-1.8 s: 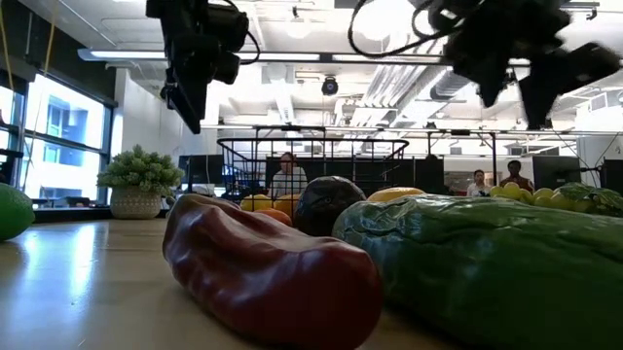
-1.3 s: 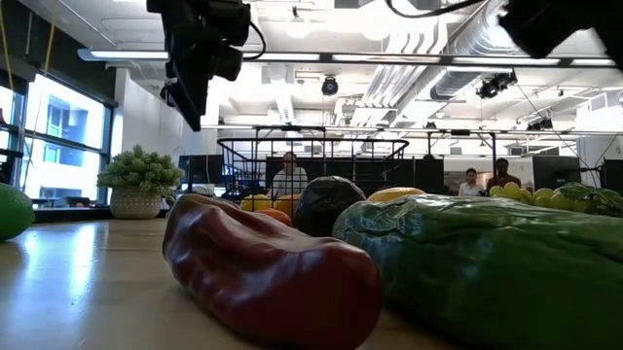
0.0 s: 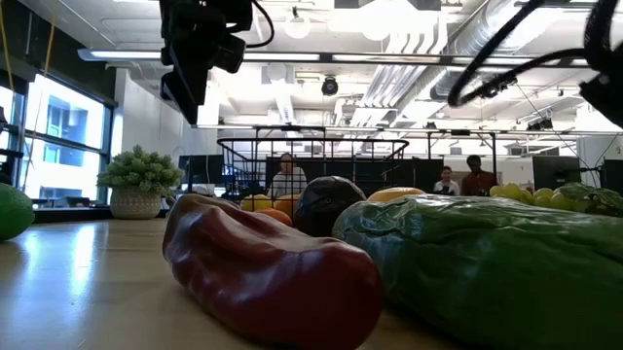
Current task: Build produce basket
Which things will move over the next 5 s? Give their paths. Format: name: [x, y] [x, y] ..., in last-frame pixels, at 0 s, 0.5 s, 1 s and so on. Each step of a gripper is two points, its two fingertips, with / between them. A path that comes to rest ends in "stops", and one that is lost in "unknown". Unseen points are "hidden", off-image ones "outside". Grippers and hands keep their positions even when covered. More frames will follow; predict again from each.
yellow mango: hidden hidden hidden hidden [371, 86] [359, 95] [357, 128] [355, 161] [363, 178] [362, 198] [362, 198]
black wire basket: [312, 181] [312, 181] [312, 181] [312, 181] [312, 181] [312, 181] [312, 181] [312, 181] [317, 181] [328, 180] [328, 180]
robot's left gripper: [197, 122]/[203, 108] [197, 125]/[203, 113] [200, 123]/[205, 115] [204, 106]/[208, 99] [221, 95]/[226, 89] [228, 91]/[236, 84] [227, 88]/[240, 83] [227, 88]/[241, 82] [228, 88]/[242, 81] [228, 88]/[242, 81] [224, 92]/[238, 84]
robot's right gripper: outside outside outside [482, 107]/[511, 120] [361, 74]/[376, 91] [352, 83]/[364, 93] [343, 123]/[353, 130] [345, 151]/[355, 156] [352, 163]/[365, 170] [354, 155]/[371, 165] [353, 137]/[369, 148]

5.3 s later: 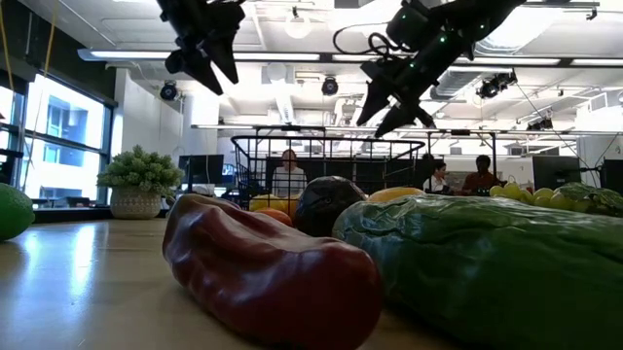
green lime: [6, 211] [6, 211] [6, 211] [6, 211] [6, 211] [6, 211] [6, 211] [4, 211] [18, 192] [113, 130] [209, 89]
robot's left gripper: [221, 92]/[234, 83] [178, 94]/[191, 84] [125, 82]/[144, 72] [60, 82]/[86, 73] [4, 128]/[47, 122] outside/[47, 157] outside/[40, 193] outside/[25, 230] outside/[29, 215] [135, 137]/[155, 129] [220, 100]/[234, 89]
robot's right gripper: [358, 125]/[374, 135] [360, 119]/[375, 130] [357, 97]/[372, 112] [359, 94]/[375, 112] [360, 88]/[375, 106] [360, 88]/[375, 107] [361, 89]/[376, 108] [362, 89]/[376, 108] [362, 89]/[377, 108] [362, 91]/[379, 109] [355, 87]/[373, 103]

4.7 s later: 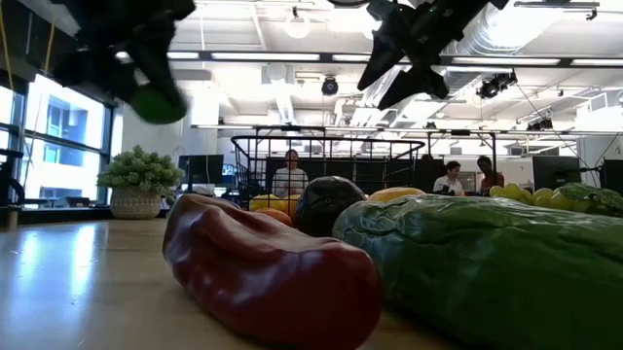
green lime: [159, 101] [242, 81] [258, 101] [274, 121] [277, 144] [275, 163] [273, 180] [272, 197] stops
robot's left gripper: [168, 119]/[184, 110] [245, 91]/[258, 80] [259, 84]/[269, 76] [272, 124]/[283, 117] [272, 152]/[286, 144] [268, 153]/[284, 143] [271, 135]/[287, 127] [266, 113]/[278, 108] [248, 91]/[260, 84] [224, 78]/[234, 70] [217, 96]/[226, 88]
robot's right gripper: [360, 90]/[377, 108] [358, 94]/[377, 107] [369, 105]/[388, 113] [380, 113]/[399, 119] [384, 115]/[403, 120] [385, 116]/[403, 121] [382, 116]/[401, 122] [389, 104]/[409, 112] [403, 100]/[426, 113] [434, 100]/[461, 116] [496, 73]/[527, 98]

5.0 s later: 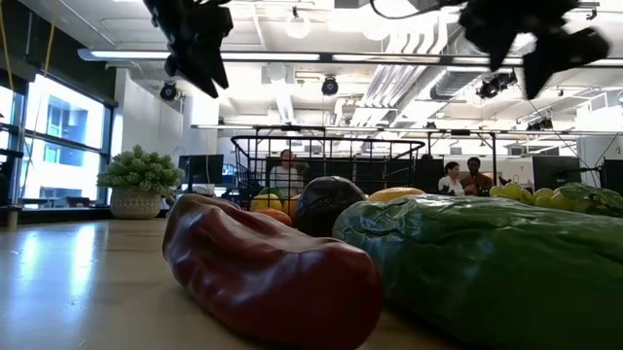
yellow mango: hidden hidden hidden hidden hidden hidden hidden hidden hidden [477, 97] [415, 92]
robot's left gripper: [217, 96]/[226, 88] [218, 95]/[226, 88] [219, 94]/[226, 86] [219, 94]/[226, 87] [219, 94]/[226, 86] [219, 94]/[226, 87] [219, 94]/[226, 87] [219, 94]/[226, 87] [220, 94]/[227, 87] [223, 92]/[231, 84] [231, 86]/[242, 78]
robot's right gripper: [496, 73]/[527, 98] outside outside outside outside outside outside outside outside [460, 94]/[484, 113] [367, 72]/[380, 88]

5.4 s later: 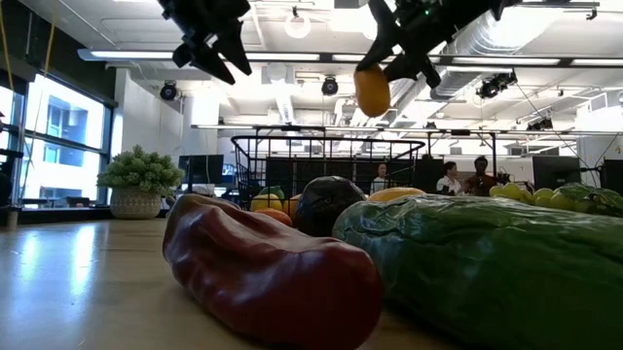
yellow mango: [372, 89] [365, 136] [363, 169] [366, 198] stops
robot's left gripper: [234, 81]/[248, 74] [229, 79]/[245, 74] [229, 80]/[245, 75] [234, 81]/[249, 73] [226, 84]/[245, 73] [204, 80]/[218, 66] [175, 64]/[174, 37] [116, 52]/[80, 8] [38, 64]/outside outside outside
robot's right gripper: [358, 72]/[369, 83] [348, 120]/[359, 128] [341, 145]/[357, 156] [344, 137]/[363, 150] [348, 117]/[365, 131] [352, 97]/[368, 111] [350, 79]/[366, 97] [344, 57]/[359, 82] [345, 44]/[361, 72] [353, 57]/[370, 83] [356, 62]/[373, 87]

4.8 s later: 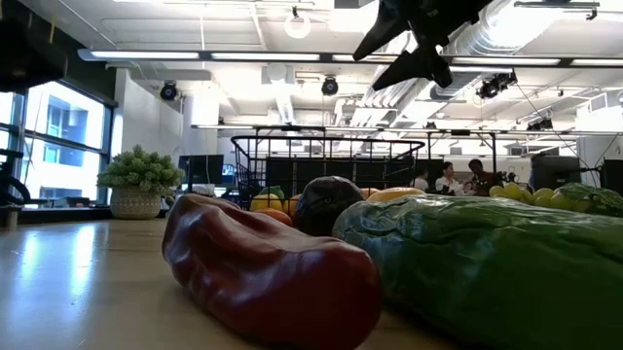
dark avocado: hidden hidden hidden hidden [71, 129] [175, 91] [266, 66] [288, 94] [289, 140] [282, 170] [274, 196]
robot's left gripper: outside outside outside outside [74, 175]/[7, 158] [218, 105]/[208, 88] [272, 80]/[275, 68] [284, 103]/[291, 96] [285, 145]/[291, 141] [269, 159]/[276, 155] [264, 156]/[272, 154]
robot's right gripper: [355, 61]/[372, 86] [357, 64]/[374, 89] [360, 62]/[377, 88] [363, 60]/[380, 87] [364, 63]/[382, 89] [364, 76]/[384, 95] [369, 98]/[390, 110] [382, 112]/[403, 120] [400, 129]/[421, 135] [426, 152]/[449, 158] [432, 168]/[456, 173]

